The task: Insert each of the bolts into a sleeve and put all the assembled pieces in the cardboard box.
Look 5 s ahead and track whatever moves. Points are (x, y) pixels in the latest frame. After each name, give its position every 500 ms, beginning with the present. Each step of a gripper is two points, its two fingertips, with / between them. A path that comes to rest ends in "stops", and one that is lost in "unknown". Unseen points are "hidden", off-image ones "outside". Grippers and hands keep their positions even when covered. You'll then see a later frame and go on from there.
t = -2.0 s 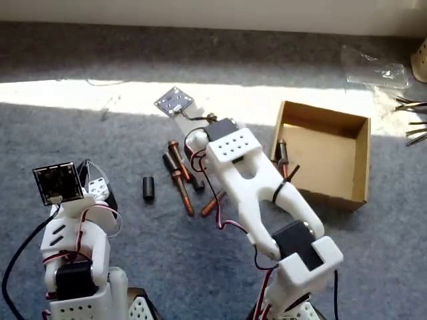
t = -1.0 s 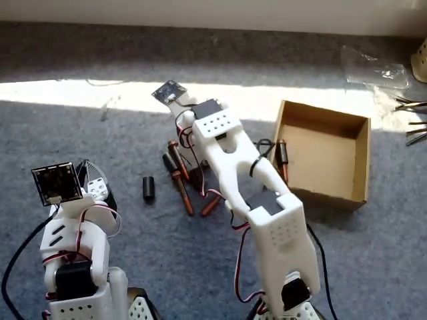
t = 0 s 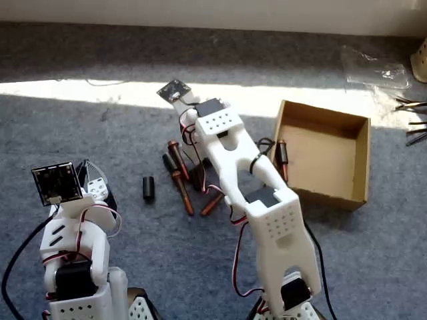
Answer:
black sleeve: hidden hidden hidden hidden hidden hidden hidden (256, 116) (266, 164) (270, 178) (264, 179)
left gripper: (85, 161)/(89, 161) (85, 161)/(89, 161) (85, 161)/(89, 161) (86, 161)/(90, 161) (86, 161)/(90, 161) (92, 162)/(96, 162) (107, 164)/(111, 164) (122, 164)/(126, 164) (137, 164)/(141, 164) (138, 163)/(142, 163) (142, 163)/(147, 163)
right gripper: (199, 153)/(213, 144) (198, 154)/(211, 146) (197, 156)/(207, 149) (194, 136)/(205, 129) (191, 116)/(202, 109) (198, 106)/(211, 98) (219, 110)/(237, 99) (245, 124)/(266, 113) (256, 171)/(276, 161) (260, 182)/(279, 175) (254, 182)/(273, 177)

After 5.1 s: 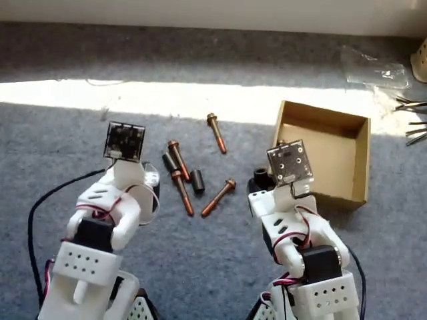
black sleeve: (263, 179) (260, 181) (271, 176) (271, 177) (271, 177) (271, 177) (270, 179) (270, 179) (261, 181) (241, 193) (223, 188)
copper-coloured bolt: (183, 193) (183, 193) (183, 193) (183, 193) (183, 193) (183, 193) (183, 193) (182, 193) (178, 193) (173, 187) hidden
left gripper: (143, 163)/(149, 163) (159, 168)/(167, 168) (165, 170)/(177, 170) (173, 178)/(188, 177) (173, 180)/(189, 179) (169, 180)/(185, 178) (168, 181)/(183, 178) (171, 182)/(183, 180) (174, 181)/(183, 181) (171, 173)/(181, 175) (162, 163)/(172, 166)
right gripper: (252, 182)/(272, 177) (250, 183)/(269, 180) (261, 177)/(280, 175) (261, 178)/(280, 176) (261, 178)/(280, 176) (261, 178)/(280, 176) (260, 179)/(279, 177) (260, 180)/(278, 178) (252, 183)/(270, 179) (232, 195)/(249, 189) (214, 189)/(230, 181)

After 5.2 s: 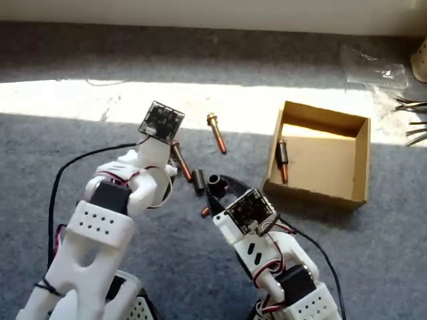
black sleeve: (216, 186) (195, 190) (193, 185) (193, 185) (193, 185) (193, 185) (193, 185) (193, 185) (193, 185) hidden hidden
copper-coloured bolt: hidden (154, 140) (138, 131) (165, 125) (179, 128) (176, 135) (176, 143) (178, 144) (181, 150) (184, 158) (187, 166)
left gripper: (158, 159)/(169, 162) (147, 138)/(159, 141) (131, 129)/(145, 131) (157, 124)/(173, 127) (173, 128)/(189, 131) (169, 135)/(185, 137) (169, 143)/(186, 145) (172, 144)/(189, 147) (175, 149)/(191, 153) (178, 158)/(194, 161) (181, 166)/(196, 170)
right gripper: (207, 187)/(222, 177) (186, 193)/(202, 183) (183, 187)/(200, 177) stops

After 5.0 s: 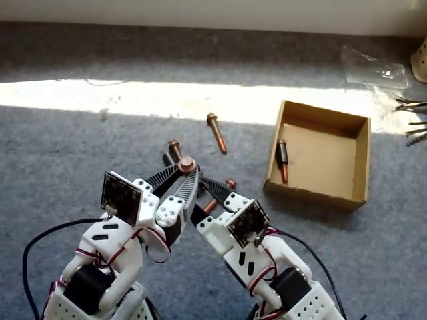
black sleeve: hidden hidden hidden (195, 185) (211, 177) (232, 168) (262, 164) (291, 154) (304, 144) hidden hidden
copper-coloured bolt: (187, 166) (187, 167) (189, 170) (193, 177) (210, 172) (232, 163) (262, 160) (291, 154) (304, 150) hidden (302, 156)
left gripper: (181, 166)/(196, 170) (181, 167)/(196, 171) (181, 169)/(198, 173) (179, 165)/(210, 176) (154, 156)/(177, 163) (125, 145)/(133, 145) (127, 155)/(135, 155) (128, 163)/(135, 163) (128, 169)/(134, 169) stops
right gripper: (185, 188)/(202, 178) (185, 188)/(202, 178) (187, 187)/(203, 177) (188, 186)/(204, 176) (204, 177)/(220, 169) (223, 166)/(241, 159) (253, 162)/(270, 159) (283, 153)/(298, 152) (297, 146)/(311, 146) (297, 149)/(310, 149) (294, 149)/(311, 149)

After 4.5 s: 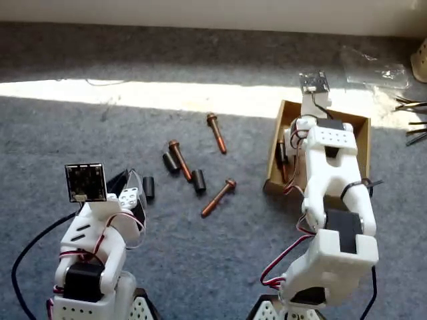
left gripper: (127, 170)/(133, 170) (127, 169)/(133, 169) (125, 171)/(130, 171) (107, 174)/(113, 174) (99, 174)/(105, 174) (97, 174)/(103, 174) (98, 171)/(104, 171) stops
right gripper: (297, 149)/(310, 149) (294, 149)/(311, 149) (290, 125)/(308, 125) (222, 139)/(240, 132) (209, 166)/(226, 159) (191, 176)/(208, 169) (190, 179)/(207, 172) (189, 180)/(206, 174) (188, 182)/(205, 176) (188, 183)/(205, 177) (190, 184)/(203, 180)

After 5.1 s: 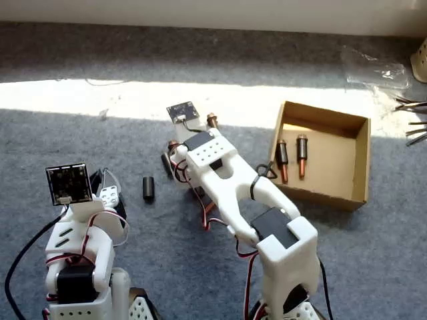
black sleeve: (197, 185) hidden hidden hidden hidden hidden (206, 154) (234, 167) (237, 179) (232, 183) (236, 179)
left gripper: (100, 169)/(105, 169) (100, 169)/(105, 169) (100, 169)/(105, 169) (101, 168)/(106, 168) (101, 168)/(107, 168) (101, 166)/(107, 166) (101, 166)/(107, 166) (101, 166)/(107, 166) (101, 164)/(107, 164) (112, 159)/(117, 159) (127, 155)/(133, 155)
right gripper: (191, 185)/(203, 181) (186, 188)/(198, 183) (185, 188)/(197, 183) (186, 185)/(198, 181) (188, 183)/(200, 178) (186, 168)/(199, 162) (197, 166)/(213, 156) (225, 178)/(243, 168) (228, 186)/(245, 177) (223, 189)/(240, 181) (228, 184)/(244, 177)

